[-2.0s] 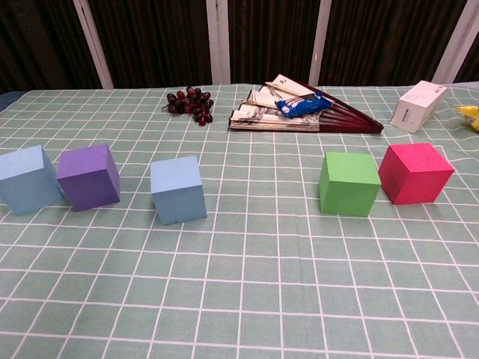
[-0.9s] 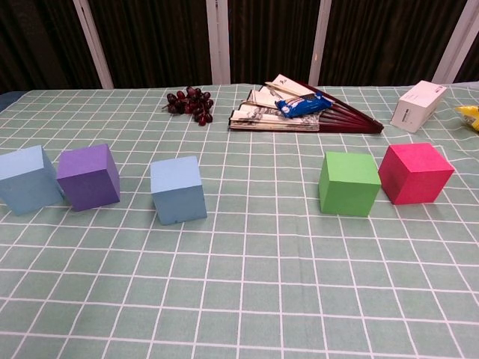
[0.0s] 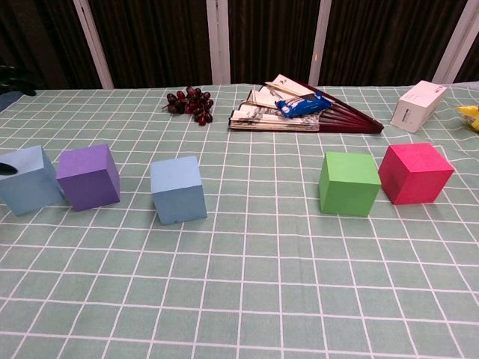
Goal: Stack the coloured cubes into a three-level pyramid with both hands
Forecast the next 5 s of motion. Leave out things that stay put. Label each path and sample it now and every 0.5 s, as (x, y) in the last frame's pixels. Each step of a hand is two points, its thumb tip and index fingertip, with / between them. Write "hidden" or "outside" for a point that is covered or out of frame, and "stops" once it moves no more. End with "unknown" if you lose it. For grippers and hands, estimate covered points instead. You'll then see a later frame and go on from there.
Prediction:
light blue cube: (178, 190) (178, 190) (178, 190) (179, 189) (192, 180) (227, 158) (245, 151) (251, 150) stops
left robot hand: (16, 171)/(34, 94) (141, 189)/(159, 129) (156, 200)/(165, 153) (173, 207)/(177, 161) (190, 197)/(187, 154) (222, 174)/(221, 132) (241, 165)/(238, 125) (247, 163)/(244, 125) (248, 163)/(249, 125) (245, 162)/(250, 123) (232, 152)/(240, 100)

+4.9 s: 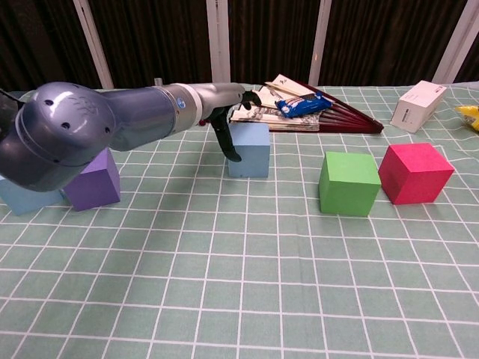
purple cube: (90, 177) (90, 177) (90, 177) (90, 177) (90, 177) (94, 174) (129, 152) (171, 137) (193, 147) (200, 147) (203, 150)
left robot hand: (241, 159)/(249, 109) (195, 123)/(205, 61) (112, 149)/(121, 97) (95, 170)/(104, 117) (85, 186)/(91, 141) (90, 182)/(87, 149) (123, 159)/(122, 126) (166, 143)/(166, 112) (189, 151)/(189, 121) (195, 151)/(197, 122) (199, 156)/(199, 126)

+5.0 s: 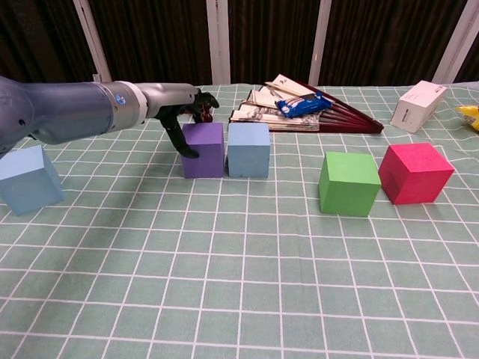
light blue cube: (249, 150) (249, 150) (249, 150) (251, 150) (254, 150) (257, 151) (258, 151) stops
purple cube: (203, 150) (203, 150) (207, 150) (210, 150) (214, 150) (217, 150) stops
left robot hand: (199, 156)/(199, 126) (200, 156)/(200, 126) (204, 156)/(204, 126) (207, 156)/(209, 126) (212, 156)/(213, 126) (214, 157)/(215, 126) (215, 158)/(216, 127) (217, 159)/(218, 127) (216, 166)/(222, 125) (209, 160)/(217, 107) (169, 140)/(177, 76)

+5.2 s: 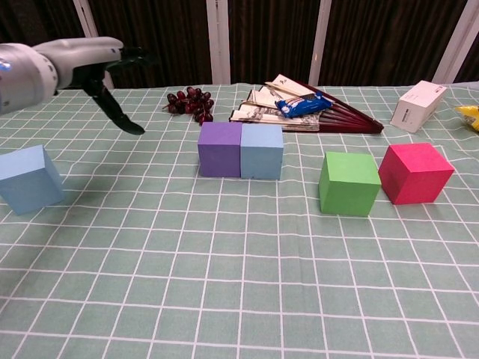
green cube: (349, 184) (349, 184) (349, 184) (349, 184) (349, 184) (348, 183) (345, 174) (336, 153) (324, 152) (316, 153) (311, 153)
left robot hand: (144, 132)/(153, 63) (78, 129)/(85, 48) (48, 95)/(49, 7) (35, 76)/(33, 0) (34, 77)/(32, 0) (36, 81)/(34, 0) (38, 82)/(35, 0) (35, 82)/(33, 0) stops
right robot hand: outside outside outside (347, 197)/(318, 122) (338, 201)/(319, 139) (349, 194)/(343, 153) (346, 180)/(343, 145) (338, 159)/(335, 126) (326, 158)/(322, 126) (317, 159)/(312, 128) (312, 159)/(308, 129)

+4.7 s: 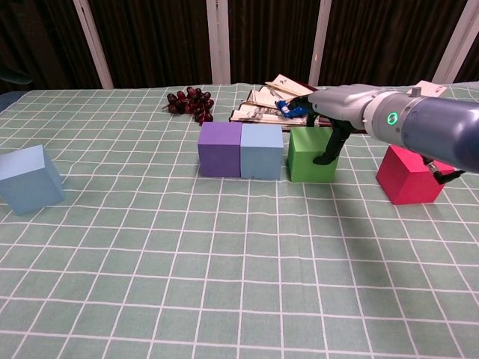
left robot hand: (32, 81)/(30, 0) (32, 79)/(30, 0) (33, 81)/(30, 0) (34, 83)/(31, 0) (35, 85)/(34, 0) (38, 93)/(41, 12) (45, 106)/(51, 28) (66, 128)/(69, 61) (104, 148)/(111, 105) (134, 164)/(142, 137) (144, 171)/(149, 150)
right robot hand: (314, 161)/(309, 129) (311, 159)/(308, 128) (310, 159)/(307, 128) (309, 159)/(307, 129) (316, 165)/(298, 114) (356, 163)/(329, 102) (434, 156)/(407, 80) outside outside outside outside

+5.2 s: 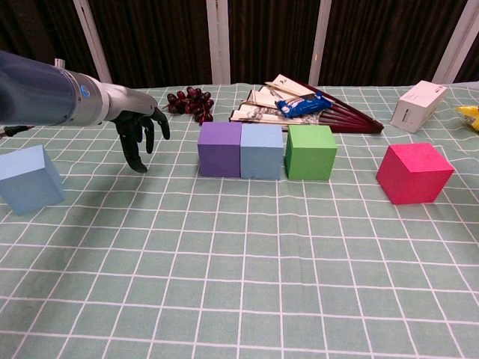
left robot hand: (147, 171)/(150, 153) (161, 179)/(163, 162) (170, 188)/(171, 170) (175, 189)/(177, 172) (181, 190)/(182, 173) (185, 190)/(187, 173) (184, 191)/(185, 173) (171, 185)/(172, 167) (153, 147)/(157, 108) (100, 91)/(99, 11) (31, 82)/(26, 0)

